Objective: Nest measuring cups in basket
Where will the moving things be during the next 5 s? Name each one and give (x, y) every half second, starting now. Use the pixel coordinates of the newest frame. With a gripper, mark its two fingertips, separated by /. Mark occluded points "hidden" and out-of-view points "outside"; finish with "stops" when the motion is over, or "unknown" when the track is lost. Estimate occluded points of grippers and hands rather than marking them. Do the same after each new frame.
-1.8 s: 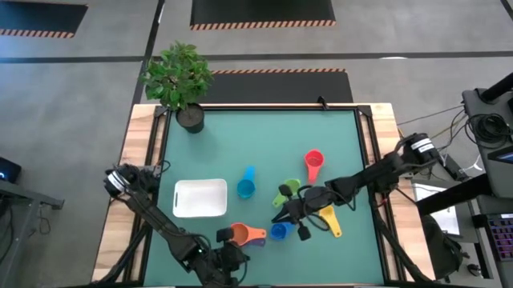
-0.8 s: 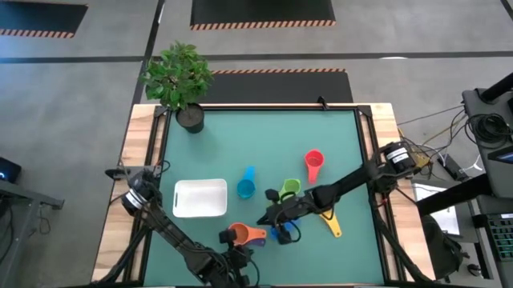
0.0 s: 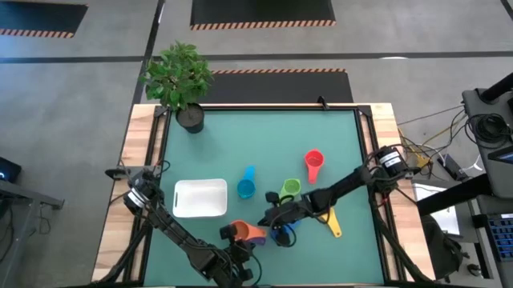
red measuring cup: (313, 165) (313, 165) (313, 165) (313, 165) (313, 165) (313, 165) (313, 165) (313, 165) (313, 164) (313, 162) (298, 172)
robot's left gripper: (255, 244)/(255, 244) (255, 243)/(255, 243) (254, 251)/(254, 251) (248, 245)/(248, 245) (240, 225)/(240, 225) (221, 201)/(221, 201) (213, 191)/(213, 191) stops
robot's right gripper: (258, 225)/(258, 225) (260, 232)/(260, 232) (264, 225)/(264, 225) (278, 217)/(278, 217) (283, 207)/(283, 207) (305, 181)/(305, 181) (308, 160)/(308, 159) (303, 161)/(309, 157) (303, 163)/(307, 160) (305, 161)/(305, 161) (284, 163)/(284, 163)

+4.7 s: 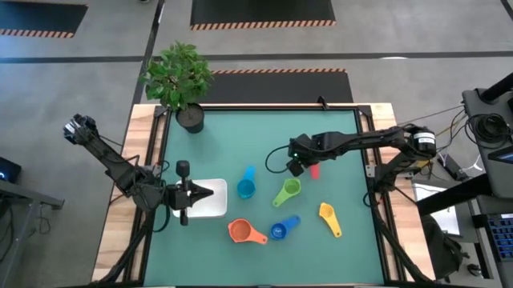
red measuring cup: (313, 161) (288, 179) (263, 198) (253, 210) (250, 218) (247, 224) (247, 227) stops
robot's right gripper: (302, 159)/(302, 159) (273, 174)/(273, 174) (254, 204)/(254, 204) (248, 220)/(248, 220) (243, 230)/(243, 230) (243, 233)/(243, 233) (243, 233)/(243, 232) (243, 235)/(243, 230) (253, 215)/(253, 214) stops

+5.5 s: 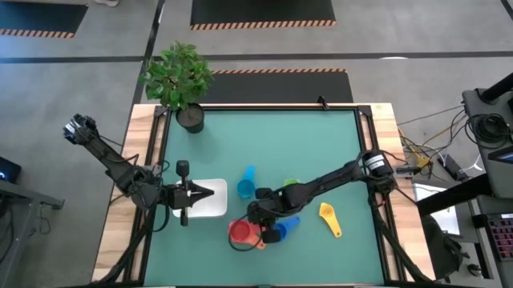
robot's left gripper: (214, 192)/(214, 192) (214, 192)/(214, 192) (224, 232)/(224, 232) (237, 260)/(237, 260) (244, 255)/(244, 255) (249, 252)/(249, 252) (250, 252)/(250, 252) (250, 252)/(250, 252) (250, 252)/(250, 252) (242, 243)/(242, 243) (228, 211)/(228, 211)
robot's right gripper: (256, 221)/(256, 221) (259, 228)/(259, 228) (270, 223)/(270, 223) (272, 233)/(272, 233) (268, 229)/(268, 229) (262, 237)/(262, 237) (265, 232)/(265, 232) (260, 243)/(260, 243) (263, 238)/(263, 238) (269, 227)/(269, 227) (271, 217)/(271, 217)

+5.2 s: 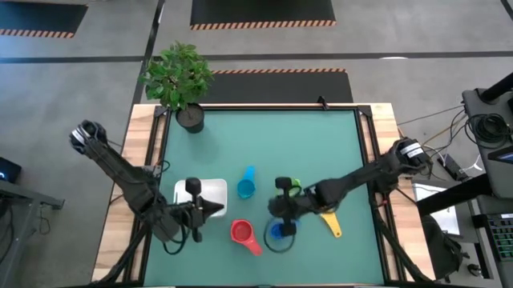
light blue measuring cup: (247, 183) (247, 183) (247, 183) (247, 183) (247, 183) (247, 182) (248, 182) (248, 210) (247, 218) (246, 222) (245, 226)
robot's right gripper: (268, 207)/(268, 207) (258, 194)/(258, 194) (251, 195)/(251, 195) (252, 196)/(252, 193) (250, 198)/(248, 189) (249, 195)/(248, 193) (245, 194)/(245, 194) (246, 222)/(246, 222) (243, 231)/(243, 231) (243, 234)/(243, 234) (243, 237)/(243, 231)

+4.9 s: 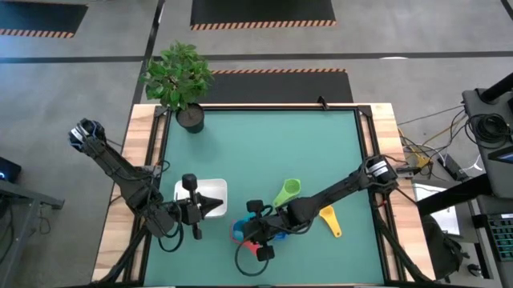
robot's left gripper: (223, 201)/(223, 201) (223, 201)/(223, 201) (223, 201)/(223, 201) (223, 203)/(223, 203) (222, 225)/(222, 225) (221, 234)/(221, 234) (221, 233)/(221, 233) (227, 247)/(227, 247) (241, 256)/(241, 256) (252, 255)/(252, 255) (252, 254)/(252, 254)
robot's right gripper: (244, 236)/(243, 232) (240, 237)/(239, 232) (234, 236)/(234, 236) (238, 231)/(238, 231) (244, 204)/(244, 204) (246, 210)/(246, 210) (256, 222)/(256, 222) (261, 237)/(261, 237) (260, 232)/(260, 232) (260, 245)/(260, 245) (258, 244)/(258, 244)

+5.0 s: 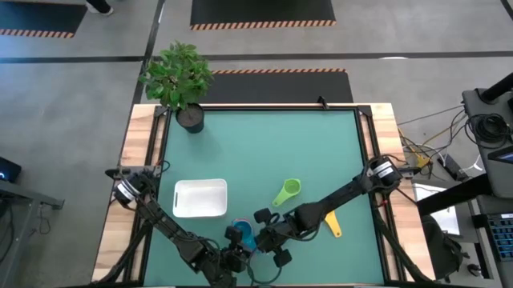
robot's left gripper: (252, 254)/(252, 254) (253, 253)/(253, 253) (254, 252)/(254, 252) (254, 252)/(254, 252) (254, 251)/(254, 251) (242, 252)/(242, 252) (230, 225)/(230, 225) (217, 206)/(217, 206) (214, 202)/(214, 202) stops
robot's right gripper: (258, 244)/(258, 244) (259, 240)/(259, 240) (259, 238)/(259, 238) (258, 241)/(258, 241) (260, 240)/(260, 240) (266, 231)/(266, 231) (277, 221)/(277, 221) (279, 197)/(279, 197) (278, 187)/(283, 183) stops

